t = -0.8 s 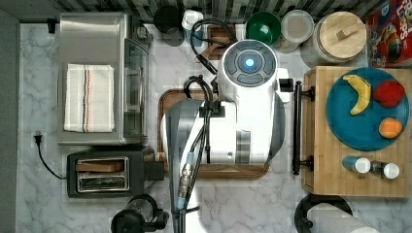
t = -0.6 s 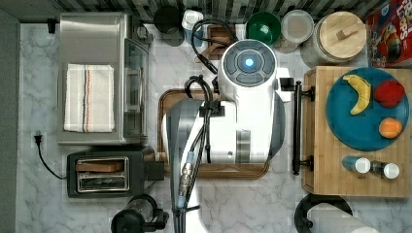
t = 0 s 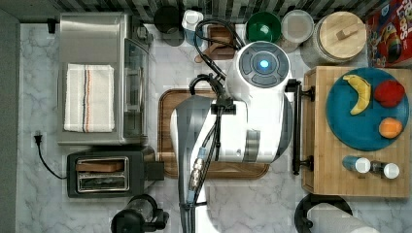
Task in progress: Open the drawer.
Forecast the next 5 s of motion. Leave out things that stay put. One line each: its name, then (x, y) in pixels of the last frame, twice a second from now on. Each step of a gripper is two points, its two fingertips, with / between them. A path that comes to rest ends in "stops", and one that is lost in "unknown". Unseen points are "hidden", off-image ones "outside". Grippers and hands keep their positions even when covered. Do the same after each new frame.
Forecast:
gripper: (250, 114)/(224, 92) (260, 119)/(231, 106) (277, 130)/(246, 122) (301, 127)/(271, 121) (310, 131)/(280, 129) (305, 127)/(276, 127) (306, 133)/(278, 133) (312, 132)/(284, 132) (306, 127)/(279, 128) (303, 129)/(277, 128) (302, 129)/(276, 123)

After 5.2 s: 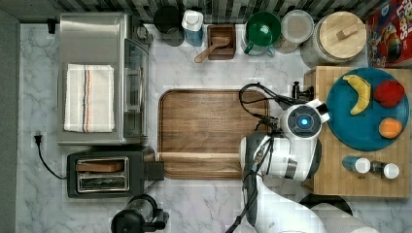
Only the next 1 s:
wooden drawer with black handle: (343, 129) (326, 129) (296, 129)
gripper: (301, 129)/(274, 122) (281, 125)/(255, 120) (248, 121)/(222, 118)

